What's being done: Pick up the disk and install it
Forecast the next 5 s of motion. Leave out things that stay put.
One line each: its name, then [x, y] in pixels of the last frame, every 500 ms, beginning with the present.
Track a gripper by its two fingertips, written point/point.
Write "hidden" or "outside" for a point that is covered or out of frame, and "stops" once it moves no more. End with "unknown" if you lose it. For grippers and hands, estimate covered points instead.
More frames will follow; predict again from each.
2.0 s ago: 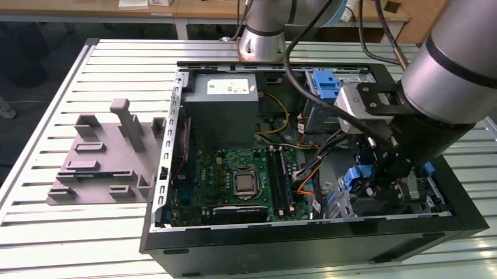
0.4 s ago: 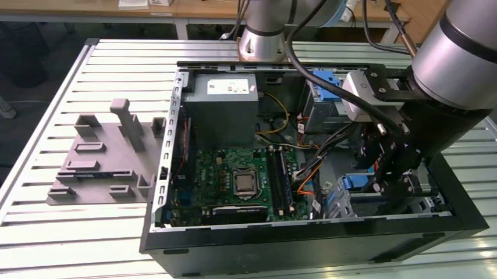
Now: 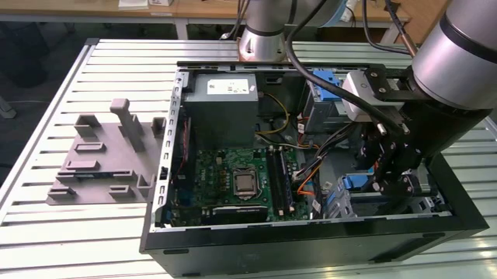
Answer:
gripper: [362, 166]/[370, 188] [363, 171]/[368, 183] [365, 176]/[366, 177] [365, 176]/[365, 176] [365, 176]/[365, 176] [365, 176]/[365, 176] [364, 172]/[367, 180] [364, 172]/[366, 180] [365, 176]/[365, 176] stops

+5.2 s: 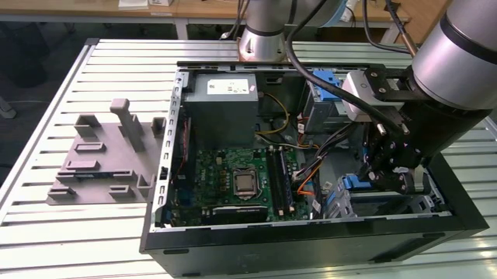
gripper: [365, 176]/[365, 176] [365, 175]/[365, 176] [368, 175]/[368, 176] [369, 173]/[370, 173] [370, 172]/[371, 173] [374, 172]/[374, 172] [377, 171]/[378, 172] [384, 170]/[384, 170] [386, 169]/[386, 169] [388, 167]/[388, 167] [389, 166]/[389, 166]

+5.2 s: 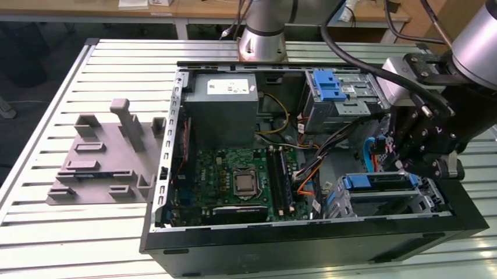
gripper: [390, 165]/[390, 166] [390, 164]/[390, 165] [391, 162]/[391, 163] [393, 160]/[393, 161] [393, 159]/[393, 159] [394, 157]/[394, 158] [395, 155]/[395, 155] [396, 153]/[396, 153] [396, 150]/[396, 151] [396, 148]/[396, 148] [396, 146]/[396, 146]

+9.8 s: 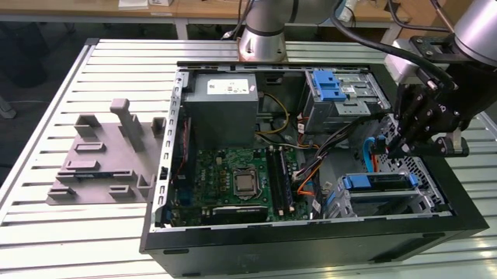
gripper: [395, 148]/[396, 151] [393, 155]/[395, 158] [394, 154]/[395, 157] [394, 154]/[395, 157] [394, 154]/[396, 157] [393, 152]/[396, 159] [391, 146]/[400, 165] [390, 139]/[404, 170] [389, 134]/[407, 173] [389, 129]/[411, 176] [389, 129]/[411, 176]

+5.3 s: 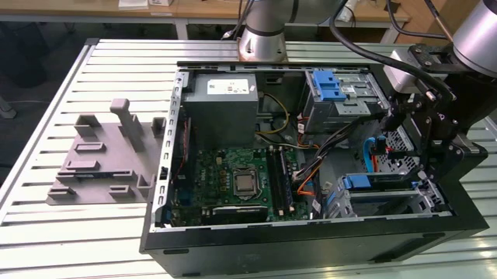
gripper: [389, 129]/[411, 176] [389, 134]/[407, 173] [390, 139]/[404, 170] [391, 146]/[399, 164] [392, 149]/[398, 162] [393, 148]/[399, 161] [393, 148]/[399, 160] [393, 148]/[399, 160] [393, 145]/[400, 162] [391, 140]/[403, 167] [391, 140]/[404, 167]

